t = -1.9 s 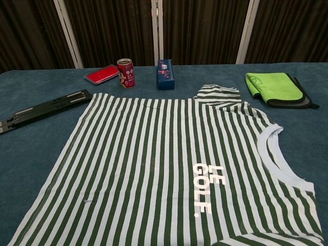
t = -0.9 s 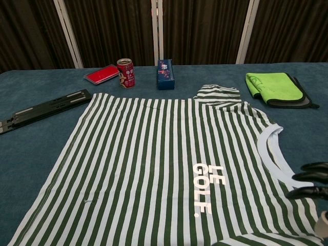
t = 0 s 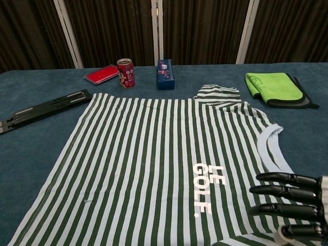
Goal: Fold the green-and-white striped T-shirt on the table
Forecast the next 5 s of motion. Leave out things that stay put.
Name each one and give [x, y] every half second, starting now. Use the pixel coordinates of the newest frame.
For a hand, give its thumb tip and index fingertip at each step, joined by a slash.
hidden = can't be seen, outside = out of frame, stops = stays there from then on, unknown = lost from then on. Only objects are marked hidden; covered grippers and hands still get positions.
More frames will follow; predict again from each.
left robot hand: outside outside outside outside [0, 245]/[8, 226] [0, 245]/[14, 234] [0, 245]/[25, 241] [1, 245]/[30, 240] [2, 245]/[31, 238] [7, 245]/[29, 244] [10, 245]/[25, 245]
right robot hand: [315, 245]/[279, 242] [305, 245]/[265, 245] [307, 245]/[278, 244] [305, 243]/[283, 243] [304, 237]/[282, 237] [304, 233]/[282, 233] [305, 232]/[284, 232] [305, 231]/[284, 231] stops

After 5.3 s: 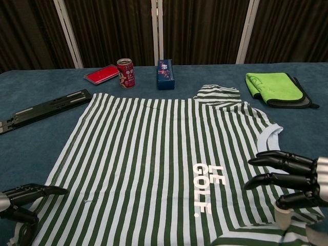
green-and-white striped T-shirt: [169, 175] [169, 175] [170, 178] [171, 186] [172, 192] [171, 194] [169, 194] [167, 186] [165, 170] [165, 156] [167, 150]
left robot hand: [11, 245]/[23, 245] [9, 245]/[17, 245] [1, 245]/[6, 245] [0, 245]/[0, 245] [0, 245]/[0, 245] [0, 245]/[0, 245] [0, 239]/[0, 235] [19, 193]/[21, 187] [47, 140]/[50, 136] [61, 117]/[65, 113] [68, 111]/[71, 108]
right robot hand: [305, 230]/[284, 229] [308, 232]/[286, 232] [317, 245]/[299, 245] [327, 245]/[317, 245] [327, 245]/[327, 245] [327, 245]/[327, 245] [323, 239]/[315, 235] [296, 188]/[281, 184] [260, 129]/[247, 129] [247, 107]/[238, 107] [248, 103]/[242, 104]

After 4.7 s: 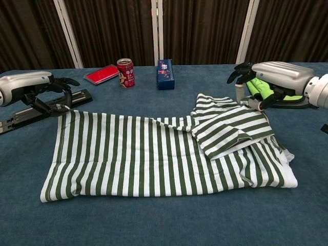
left robot hand: [66, 111]/[69, 107] [70, 112]/[73, 108] [73, 113]/[76, 110] [76, 114]/[80, 97] [71, 103]/[71, 77] [61, 93]/[59, 65] [30, 88]/[30, 59] outside outside outside outside
right robot hand: [248, 103]/[240, 103] [249, 104]/[243, 104] [249, 104]/[244, 104] [249, 105]/[244, 106] [252, 108]/[243, 106] [261, 117]/[240, 93] [277, 117]/[246, 78] [274, 104]/[242, 65] [243, 99]/[220, 68] [220, 100]/[207, 86] [211, 104]/[204, 96]

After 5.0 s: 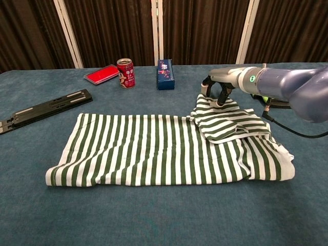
right robot hand: [211, 104]/[204, 96] [210, 104]/[208, 97] [209, 102]/[208, 95] [208, 102]/[207, 95] [209, 107]/[208, 99] [217, 114]/[215, 106] [224, 121]/[218, 113] [228, 131]/[205, 109] [231, 145]/[198, 115] [233, 156]/[198, 128] [235, 154]/[198, 125]

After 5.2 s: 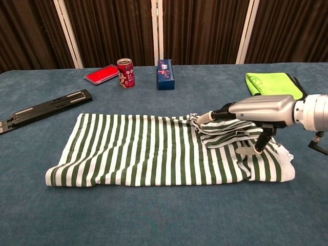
left robot hand: outside outside [0, 118]/[0, 77] [39, 146]/[65, 118] [57, 155]/[85, 135] [65, 157]/[92, 140] [68, 155]/[95, 140] [71, 151]/[97, 138] [76, 148]/[95, 141] [80, 146]/[91, 141] [68, 142]/[80, 138]
right robot hand: [236, 150]/[198, 121] [257, 135]/[213, 100] [327, 69]/[303, 25] outside outside outside outside outside outside outside outside

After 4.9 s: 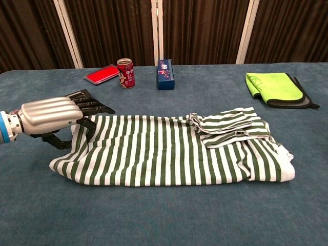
green-and-white striped T-shirt: [171, 149] [135, 149] [78, 151] [55, 154] [77, 149] [92, 152] [100, 153] stops
left robot hand: [76, 144]/[88, 139] [34, 134]/[47, 130] [0, 136]/[0, 131] [0, 126]/[0, 118] [27, 112]/[40, 105] [74, 123]/[88, 116] [112, 134]/[128, 128] [126, 134]/[145, 115] [135, 115]/[150, 57] [110, 101]/[127, 36] [103, 133]/[123, 77]

